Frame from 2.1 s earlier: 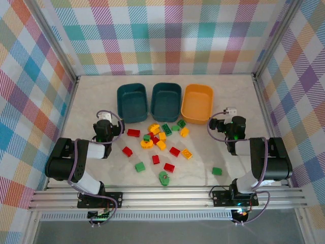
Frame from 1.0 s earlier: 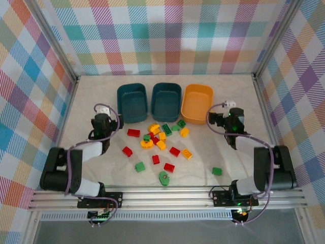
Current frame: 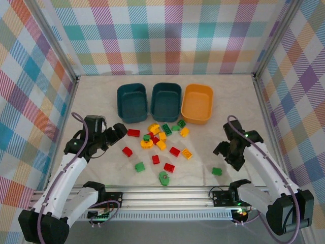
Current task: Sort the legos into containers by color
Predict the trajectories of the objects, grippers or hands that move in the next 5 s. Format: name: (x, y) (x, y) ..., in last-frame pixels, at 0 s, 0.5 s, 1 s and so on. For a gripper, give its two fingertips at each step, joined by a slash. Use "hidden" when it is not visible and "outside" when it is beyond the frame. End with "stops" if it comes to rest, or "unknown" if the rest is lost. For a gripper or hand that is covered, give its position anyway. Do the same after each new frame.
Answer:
green rectangular brick: (217, 171) (217, 171) (217, 171) (212, 168) (208, 165) hidden hidden hidden (189, 103) (189, 103) hidden
robot's left gripper: (113, 140)/(125, 131) (118, 140)/(129, 132) (120, 141)/(132, 133) (120, 142)/(132, 133) (121, 142)/(133, 133) (123, 140)/(135, 132) (138, 140)/(148, 131) (139, 135)/(148, 126) (133, 139)/(145, 129) (144, 134)/(154, 125) (143, 134)/(154, 125)
robot's right gripper: (218, 155)/(232, 165) (207, 165)/(223, 173) (208, 166)/(223, 174) (200, 162)/(211, 168) (200, 162)/(211, 168) (204, 162)/(209, 165) (192, 109)/(197, 111) (187, 95)/(196, 97) (187, 110)/(198, 110) (182, 153)/(192, 149) (186, 153)/(191, 151)

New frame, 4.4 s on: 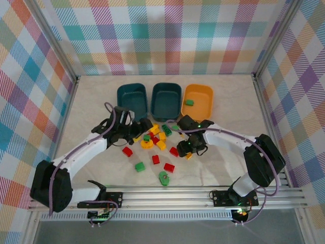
yellow rectangular brick: (187, 154) hidden hidden hidden (166, 107) stops
red brick: (127, 151) (127, 151) (127, 151) (127, 151) (127, 151) (128, 148) (131, 141) (135, 119) (137, 105) (141, 105) (141, 105)
robot's left gripper: (141, 136)/(152, 127) (143, 134)/(154, 125) (128, 135)/(140, 125) (114, 154)/(125, 143) (118, 160)/(127, 150) (123, 153)/(132, 145) (126, 153)/(130, 150) (130, 104)/(134, 100) (133, 105)/(140, 100) (121, 108)/(135, 97) (116, 149)/(128, 137)
robot's right gripper: (182, 153)/(193, 149) (185, 154)/(191, 152) (173, 123)/(178, 122) (161, 102)/(168, 101) (165, 104)/(175, 102) (176, 127)/(186, 126) (175, 130)/(185, 129) (186, 133)/(196, 133) (192, 137)/(204, 137) (174, 161)/(186, 156) (157, 182)/(168, 174)

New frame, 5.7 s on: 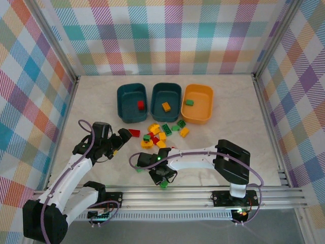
green rounded printed brick: (164, 181) (179, 139) (194, 110) (199, 109) stops
green square brick: (140, 167) (140, 167) (140, 167) (140, 167) (140, 167) hidden hidden (192, 109) (190, 113) (189, 115) hidden
robot's left gripper: (117, 149)/(129, 136) (117, 146)/(129, 134) (120, 155)/(134, 146) (123, 162)/(137, 156) (132, 165)/(146, 161) (139, 168)/(147, 166) (157, 141)/(164, 140) (191, 106)/(198, 105) (187, 107)/(201, 105) (173, 98)/(188, 96) (128, 138)/(143, 132)
robot's right gripper: (159, 180)/(165, 176) (159, 150)/(165, 147) (195, 106)/(201, 106) (195, 99)/(206, 100) (191, 121)/(203, 122) (197, 121)/(209, 121) (208, 124)/(221, 127) (213, 130)/(226, 135) (208, 131)/(222, 135) (190, 133)/(204, 136) (180, 128)/(192, 131)

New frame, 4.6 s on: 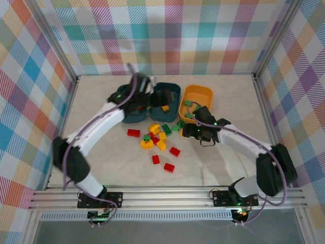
yellow brick: (184, 132) (184, 132) (188, 134) (174, 123) (163, 114) (163, 114) (163, 114) (163, 114) (163, 114) (163, 114) hidden
long red brick: (134, 133) (134, 133) (134, 133) (134, 133) (134, 133) (134, 133) (134, 133) (134, 133) (135, 132) (136, 111) (137, 96)
robot's left gripper: (155, 102)/(171, 98) (127, 138)/(142, 132) (124, 137)/(140, 131) (118, 151)/(132, 143) (119, 150)/(134, 142) (125, 147)/(136, 136) (135, 137)/(140, 124) (133, 140)/(138, 127) (133, 140)/(135, 135) (135, 100)/(137, 96) (136, 101)/(142, 95)
robot's right gripper: (186, 132)/(200, 135) (181, 129)/(191, 132) (185, 132)/(190, 133) (166, 102)/(171, 102) (163, 103)/(173, 102) (174, 131)/(182, 129) (181, 136)/(190, 134) (183, 136)/(192, 135) (184, 136)/(193, 135) (182, 135)/(190, 134) (160, 138)/(171, 134)

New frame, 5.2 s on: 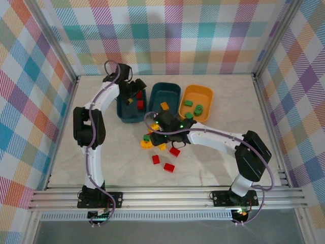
small green brick: (147, 138) hidden hidden hidden hidden hidden (188, 109) stops
robot's left gripper: (132, 99)/(143, 89) (111, 123)/(123, 110) (107, 140)/(120, 127) (107, 140)/(120, 127) (110, 140)/(123, 128) (135, 146)/(151, 140) (145, 145)/(162, 144) (163, 156)/(177, 162) (162, 162)/(175, 169) (166, 166)/(174, 170) (146, 118)/(154, 117)
robot's right gripper: (154, 139)/(166, 134) (143, 137)/(154, 131) (141, 139)/(150, 134) (142, 140)/(149, 136) (145, 129)/(151, 126) (190, 103)/(197, 103) (188, 105)/(199, 105) (196, 121)/(208, 122) (196, 121)/(208, 123) (196, 122)/(208, 123) (193, 121)/(205, 123)

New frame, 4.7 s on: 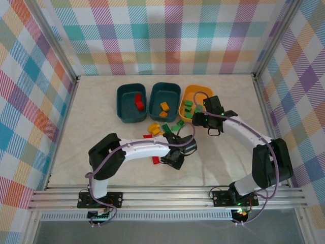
red brick: hidden (131, 102) (131, 107) (131, 109) stops
robot's left gripper: (168, 160)/(176, 164) (130, 103)/(137, 100) (127, 107)/(136, 103) (121, 106)/(134, 98) (108, 139)/(123, 129) (123, 148)/(135, 137) (121, 153)/(133, 142) (118, 156)/(130, 144) (119, 154)/(131, 142) (129, 148)/(142, 138) (128, 143)/(142, 134)
robot's right gripper: (196, 120)/(208, 122) (180, 127)/(192, 128) (160, 141)/(171, 137) (157, 145)/(165, 141) (158, 147)/(162, 145) (157, 130)/(162, 127) (163, 100)/(168, 99) (164, 101)/(171, 100) (164, 110)/(172, 108) (172, 155)/(181, 148) (173, 151)/(177, 148)

